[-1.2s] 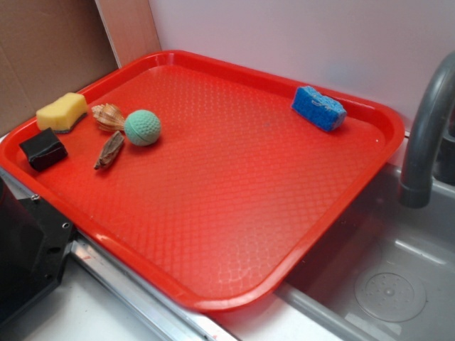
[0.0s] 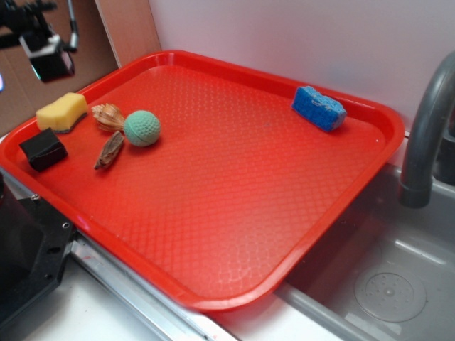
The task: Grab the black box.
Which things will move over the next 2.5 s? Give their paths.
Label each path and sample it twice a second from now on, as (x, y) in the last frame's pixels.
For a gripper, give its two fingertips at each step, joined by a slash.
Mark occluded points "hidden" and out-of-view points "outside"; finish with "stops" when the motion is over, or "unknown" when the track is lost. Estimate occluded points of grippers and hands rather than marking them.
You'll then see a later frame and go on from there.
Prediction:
black box: (43, 149) (44, 149) (44, 148) (43, 148) (45, 144) (48, 140)
robot's right gripper: (4, 89)/(62, 77) (8, 141)/(63, 125) (15, 150)/(68, 134) (28, 152)/(80, 139) (35, 153)/(83, 142) (36, 122)/(85, 117)

